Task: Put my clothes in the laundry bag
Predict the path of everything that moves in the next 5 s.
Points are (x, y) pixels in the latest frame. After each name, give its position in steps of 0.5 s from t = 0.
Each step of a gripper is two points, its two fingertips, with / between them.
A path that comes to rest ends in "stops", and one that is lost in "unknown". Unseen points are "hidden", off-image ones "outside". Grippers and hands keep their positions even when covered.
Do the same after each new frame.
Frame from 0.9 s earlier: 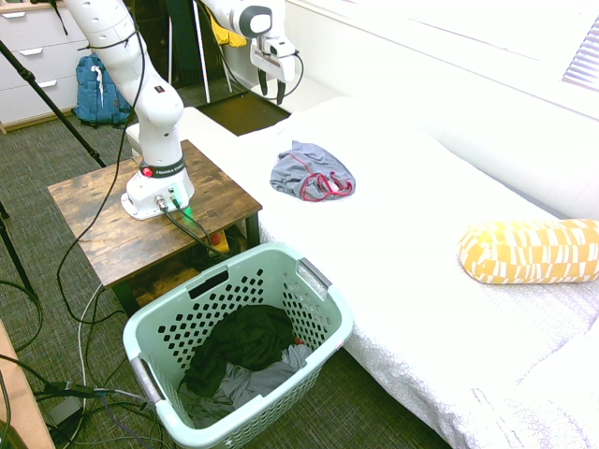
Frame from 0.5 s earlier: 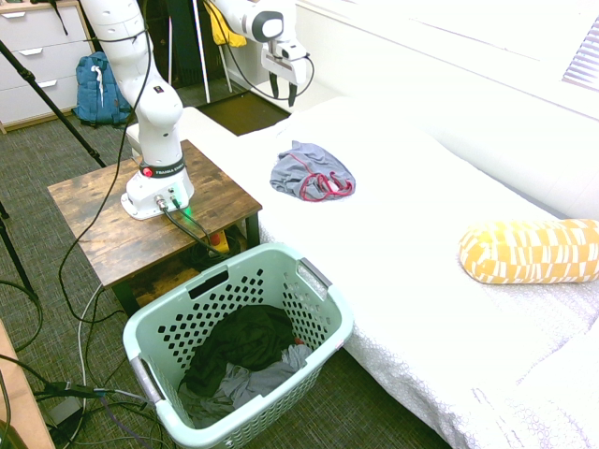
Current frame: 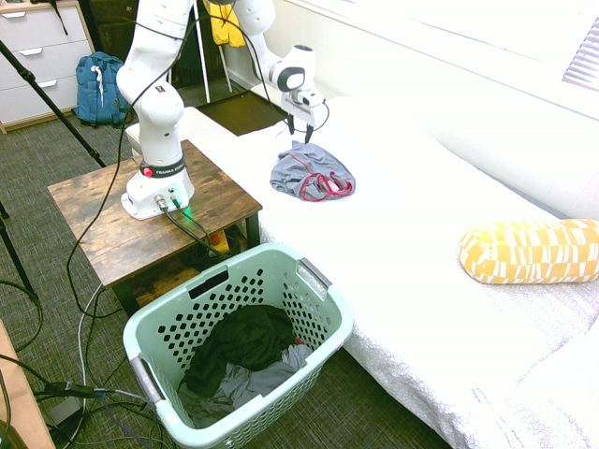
gray shirt with red trim: (314, 174) (314, 174) (314, 174) (314, 175) (314, 173) (317, 167) (319, 161) (302, 153) (282, 146) (261, 145) (221, 253)
robot gripper: (292, 134)/(306, 143) (289, 158)/(303, 168) (295, 163)/(307, 171) (298, 166)/(305, 171) (301, 158)/(306, 161) (306, 133)/(311, 136) (311, 109)/(316, 111) (293, 80)/(298, 82) (271, 50)/(276, 53) (246, 30)/(252, 35) (194, 166)/(199, 172)

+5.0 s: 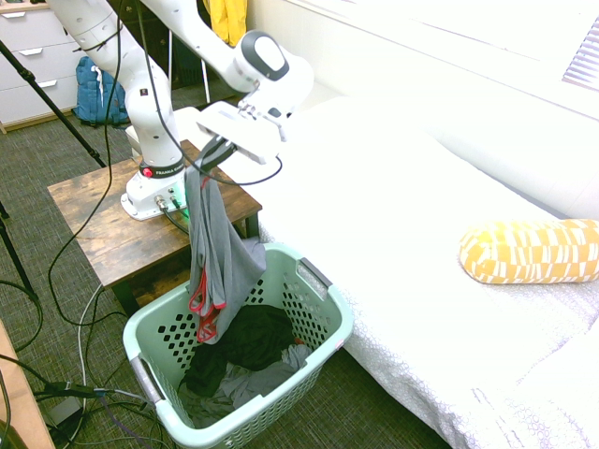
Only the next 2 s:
gray shirt with red trim: (221, 253) (223, 301) (228, 364) (226, 384) (225, 384)
robot gripper: (194, 166)/(199, 172) (202, 221)/(208, 225) (216, 254)/(225, 258) (272, 209)/(286, 212) (318, 135)/(336, 137)

